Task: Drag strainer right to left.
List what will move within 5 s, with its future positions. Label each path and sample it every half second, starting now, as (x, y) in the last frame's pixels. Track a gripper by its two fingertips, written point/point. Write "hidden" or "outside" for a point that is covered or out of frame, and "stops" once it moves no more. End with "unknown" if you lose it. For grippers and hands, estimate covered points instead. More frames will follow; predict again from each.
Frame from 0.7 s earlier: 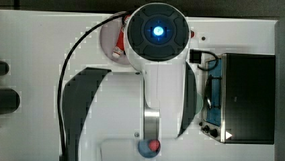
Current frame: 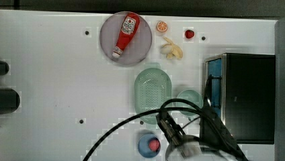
green oval strainer: (153, 93) (153, 93) (153, 93) (152, 94) (150, 94) (146, 93) (129, 93) (112, 93) (95, 92) (85, 92) (74, 92)
gripper: (187, 151)/(166, 119) (161, 117)/(147, 96) (153, 111)/(146, 91) (152, 104)/(148, 86) (144, 114)/(142, 96) (136, 108)/(134, 91) (117, 109)/(116, 91) (101, 108)/(100, 90) (89, 108)/(89, 90) (72, 105)/(73, 87) (61, 104)/(61, 85)

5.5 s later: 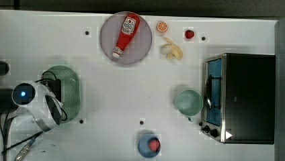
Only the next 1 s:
gripper: (53, 107)/(53, 89) (54, 107)/(52, 89) (67, 94)/(57, 73)

